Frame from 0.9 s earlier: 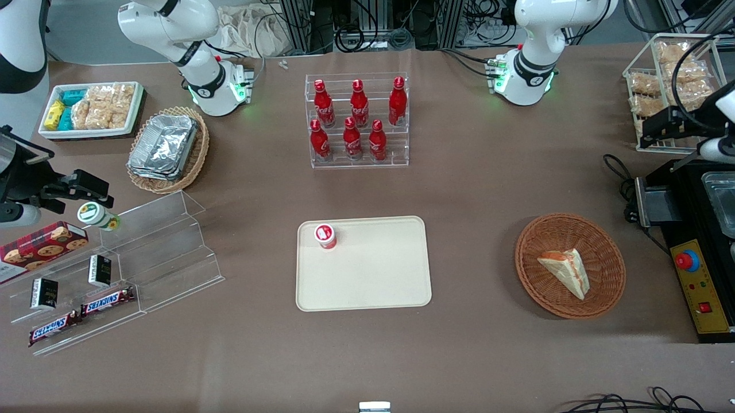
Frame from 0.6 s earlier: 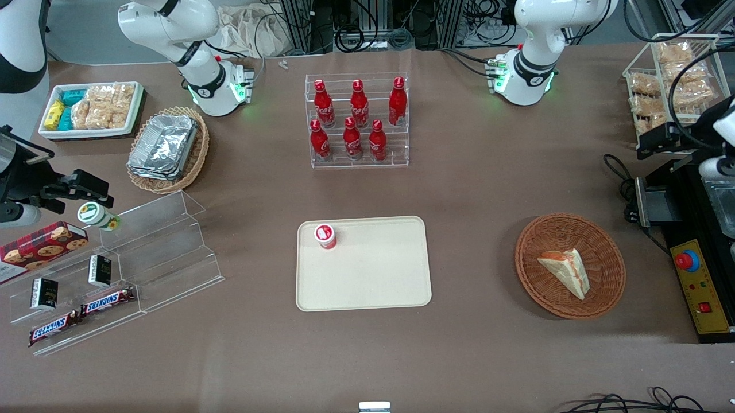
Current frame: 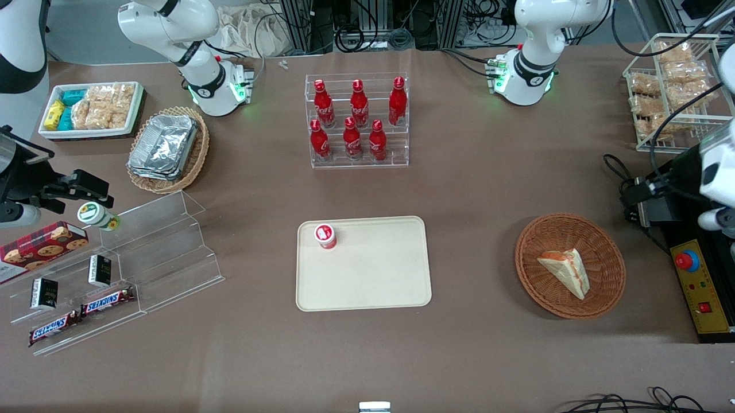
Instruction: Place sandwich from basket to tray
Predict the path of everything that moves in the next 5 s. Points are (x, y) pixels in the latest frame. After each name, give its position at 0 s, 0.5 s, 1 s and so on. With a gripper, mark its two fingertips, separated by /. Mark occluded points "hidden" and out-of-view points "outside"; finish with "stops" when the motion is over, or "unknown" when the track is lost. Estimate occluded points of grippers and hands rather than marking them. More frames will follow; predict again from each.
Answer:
triangular sandwich: (567, 271) (567, 271) (567, 271) (567, 271) (567, 271) (567, 271) (575, 271) (602, 233) (539, 223) (452, 236) (411, 255)
gripper: (623, 208)/(661, 195) (587, 234)/(615, 216) (571, 260)/(594, 240) (567, 271)/(589, 251) (561, 277)/(582, 257) (558, 274)/(569, 262) (568, 272)/(575, 265) (595, 234)/(601, 229) (545, 204)/(555, 202) (430, 225)/(439, 225) (410, 250)/(417, 250)

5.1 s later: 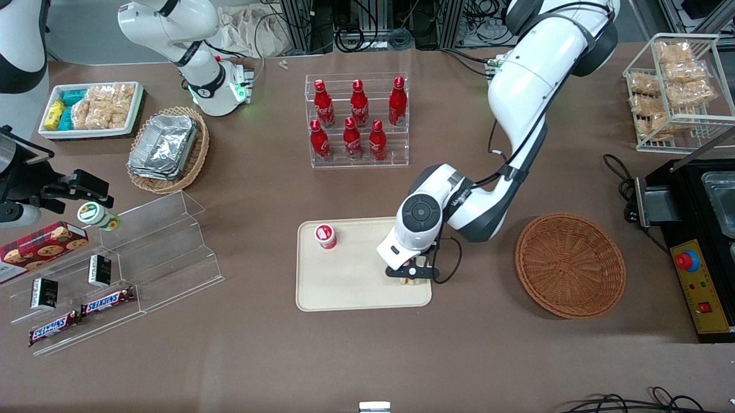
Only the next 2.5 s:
gripper: (406, 252)/(413, 252) (402, 253)/(408, 253) (393, 252)/(418, 253) (391, 253)/(422, 254) (416, 243)/(452, 238) (502, 228)/(543, 217)

